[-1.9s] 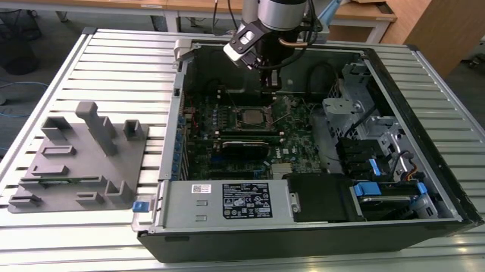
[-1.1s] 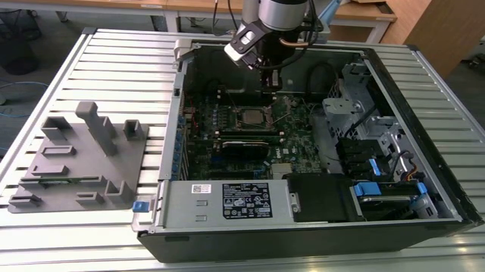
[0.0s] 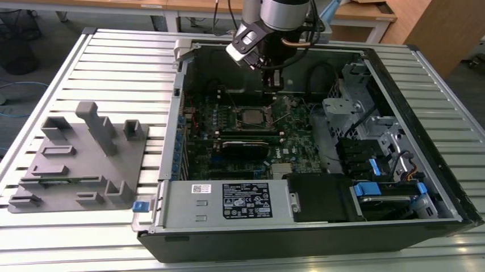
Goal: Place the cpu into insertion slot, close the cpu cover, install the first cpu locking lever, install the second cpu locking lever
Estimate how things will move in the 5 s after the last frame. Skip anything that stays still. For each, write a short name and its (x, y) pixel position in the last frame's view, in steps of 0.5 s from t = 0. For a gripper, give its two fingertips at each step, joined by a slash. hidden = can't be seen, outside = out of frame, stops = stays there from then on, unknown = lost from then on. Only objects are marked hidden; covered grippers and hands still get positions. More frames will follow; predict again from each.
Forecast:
gripper: (266, 106)/(266, 105) (267, 106)/(267, 105) (267, 106)/(267, 105) (268, 106)/(268, 105) (269, 106)/(269, 105) (272, 106)/(272, 105) (277, 106)/(277, 105) (282, 106)/(282, 105) (288, 106)/(288, 105) (294, 106)/(294, 105) (297, 106)/(297, 105)

